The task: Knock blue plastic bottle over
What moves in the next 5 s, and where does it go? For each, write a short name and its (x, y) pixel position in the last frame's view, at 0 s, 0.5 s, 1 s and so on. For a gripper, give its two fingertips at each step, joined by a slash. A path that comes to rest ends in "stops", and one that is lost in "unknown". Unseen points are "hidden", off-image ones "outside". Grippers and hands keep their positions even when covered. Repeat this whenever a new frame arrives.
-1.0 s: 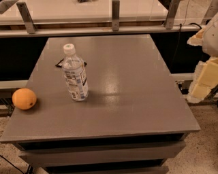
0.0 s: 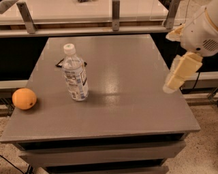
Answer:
clear plastic water bottle: (75, 75) (75, 75) (75, 75) (75, 75) (75, 75) (75, 75) (75, 75) (75, 76) (73, 77) (68, 81) (70, 78)
robot gripper: (167, 91)/(167, 37) (130, 85)/(129, 33) (108, 88)/(104, 35) (93, 89)/(90, 36) (86, 86)/(88, 35) (82, 83)/(87, 35) (79, 85)/(82, 41) (74, 89)/(75, 47) (66, 96)/(67, 53) (60, 88)/(63, 64) (60, 83)/(64, 62)

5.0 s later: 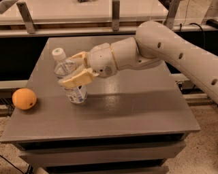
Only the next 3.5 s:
clear plastic water bottle: (70, 78) (74, 70) (72, 71) (75, 76) (87, 80) (90, 79) (93, 79) (95, 78)
robot gripper: (60, 83)/(64, 62) (63, 76)/(66, 56) (63, 81)/(65, 59) (68, 89)/(70, 69) (81, 93)/(81, 76) (86, 94)/(83, 71) (90, 95)/(85, 66) (93, 95)/(87, 62)

